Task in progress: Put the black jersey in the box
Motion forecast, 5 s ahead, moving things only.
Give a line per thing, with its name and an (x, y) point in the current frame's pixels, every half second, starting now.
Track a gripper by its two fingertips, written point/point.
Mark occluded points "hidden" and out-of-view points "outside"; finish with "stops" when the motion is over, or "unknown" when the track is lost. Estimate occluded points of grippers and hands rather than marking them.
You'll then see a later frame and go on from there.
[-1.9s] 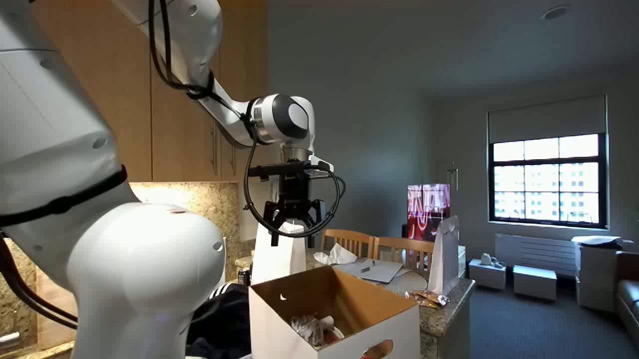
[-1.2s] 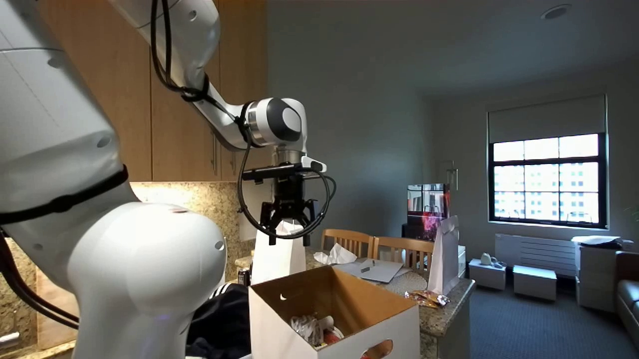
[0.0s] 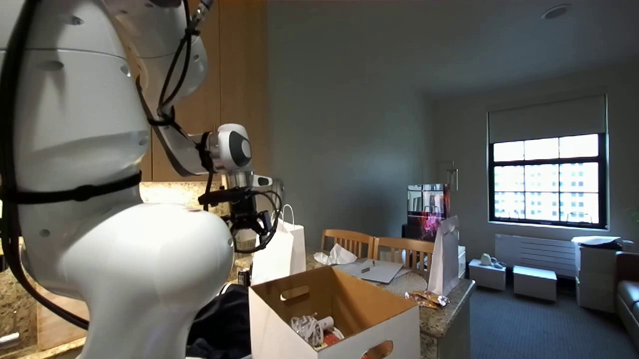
black jersey with white stripes: (214, 323) (214, 323) (214, 323) (214, 323) (214, 324) (214, 326) (214, 327) (213, 325) (211, 321) (202, 306) (208, 318)
gripper: (264, 249)/(237, 251) (232, 250)/(205, 255) (227, 262)/(199, 266) (244, 278)/(219, 280) (225, 306)/(200, 307) (230, 324)/(204, 327) (224, 325)/(211, 326) (217, 320)/(216, 320) (213, 293)/(211, 293) (206, 244)/(204, 245) (211, 196)/(209, 197)

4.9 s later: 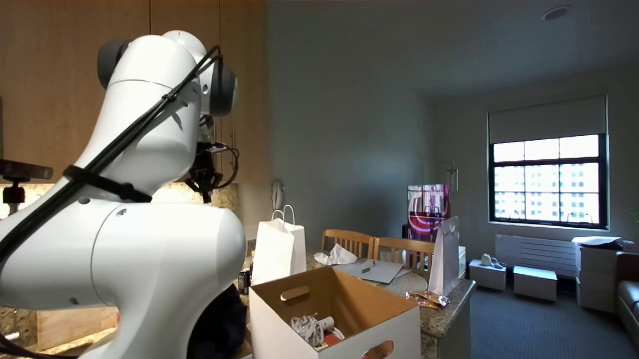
gripper: (210, 202)/(208, 203) (228, 165)/(226, 166) (243, 217)/(231, 219) (232, 260)/(207, 266) (223, 272)/(198, 280) (228, 293)/(204, 302) (229, 310)/(206, 318) (221, 319)/(209, 320) (209, 319)/(208, 319) (208, 308)/(207, 307) (211, 272)/(210, 272)

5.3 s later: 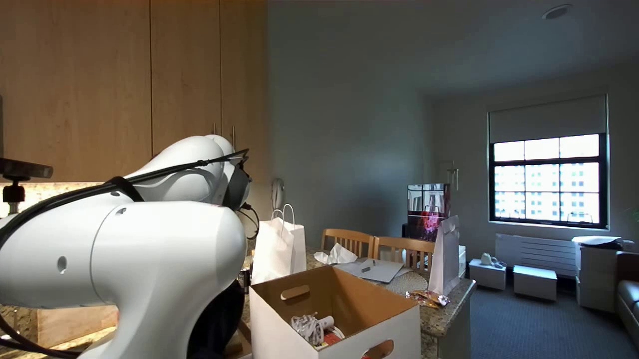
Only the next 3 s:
black jersey with white stripes: (208, 309) (207, 296) (215, 284) (222, 266) (228, 250) (234, 238) (250, 203)
gripper: (213, 249)/(212, 249) (220, 221)/(218, 221) (223, 199)/(222, 199) (227, 178)/(226, 178) (234, 153)/(233, 153) (239, 150)/(238, 150) (257, 105)/(256, 105)

